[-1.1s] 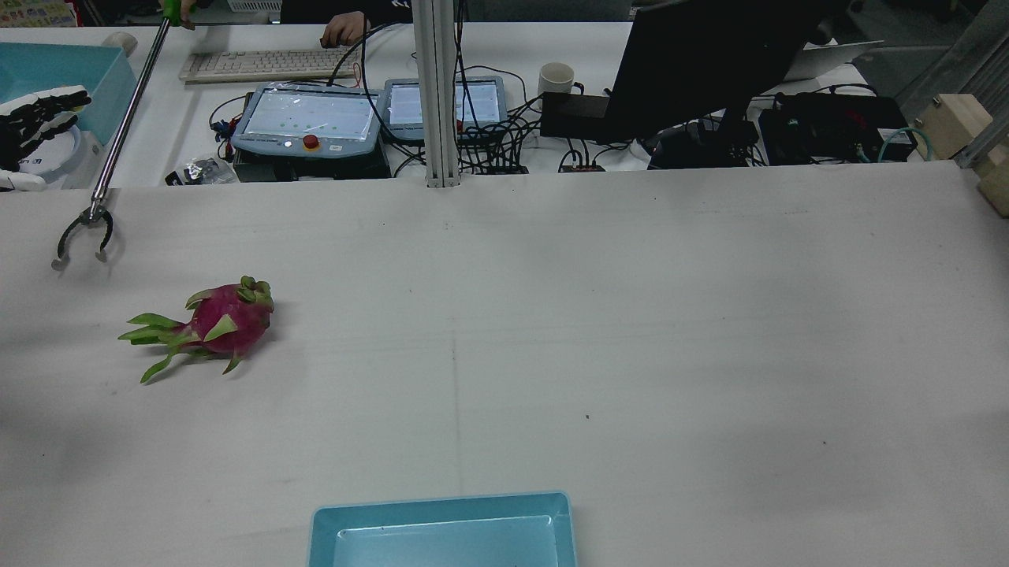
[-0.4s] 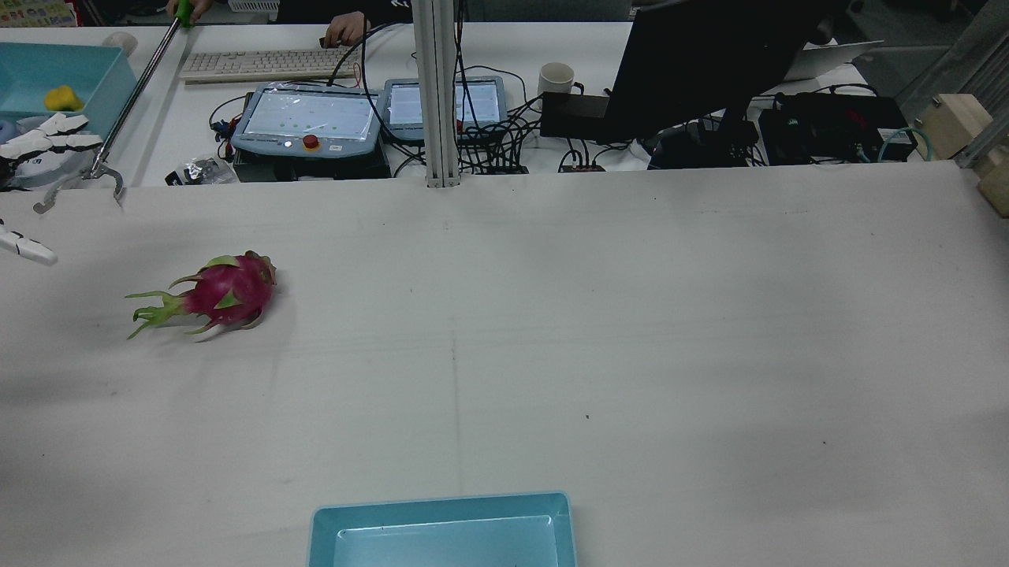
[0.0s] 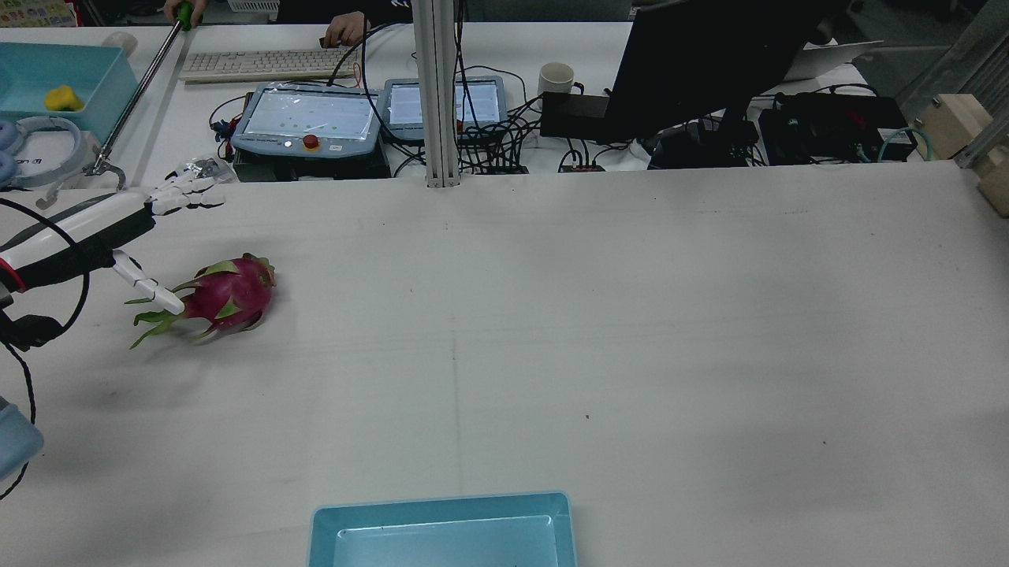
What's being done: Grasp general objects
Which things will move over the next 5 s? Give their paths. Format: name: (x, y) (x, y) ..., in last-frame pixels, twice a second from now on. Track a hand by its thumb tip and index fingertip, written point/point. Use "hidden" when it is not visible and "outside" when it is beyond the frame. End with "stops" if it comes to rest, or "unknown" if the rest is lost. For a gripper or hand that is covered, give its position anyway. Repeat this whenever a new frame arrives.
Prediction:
pink dragon fruit: (224, 294) (224, 294) (224, 294) (225, 294) (226, 292) (229, 283) (229, 281) (226, 281) (224, 282) (268, 296) (311, 310)
white five-fingered robot hand: (181, 309)/(224, 202) (246, 324)/(270, 222) (225, 333)/(250, 230) (234, 323)/(256, 223) (243, 314)/(262, 217) (240, 317)/(251, 230) (238, 319)/(244, 238) (236, 321)/(240, 244) (233, 323)/(235, 249) (275, 340)/(286, 257) (316, 357)/(338, 266)
human hand on the left: (194, 24)/(172, 19) (277, 5)/(267, 11) (281, 20)/(271, 26) stops

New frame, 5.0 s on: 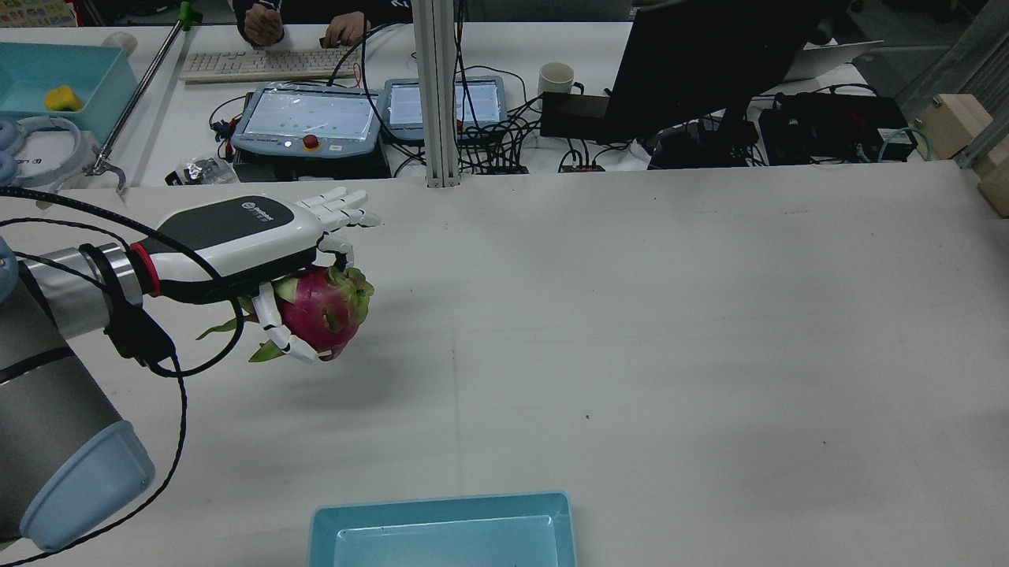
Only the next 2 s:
pink dragon fruit: (314, 310) (392, 423) (451, 533) (460, 553) (464, 564)
white five-fingered robot hand: (318, 358)/(341, 266) (377, 475)/(423, 376) (395, 561)/(481, 489) (384, 565)/(510, 496) (375, 565)/(530, 498)

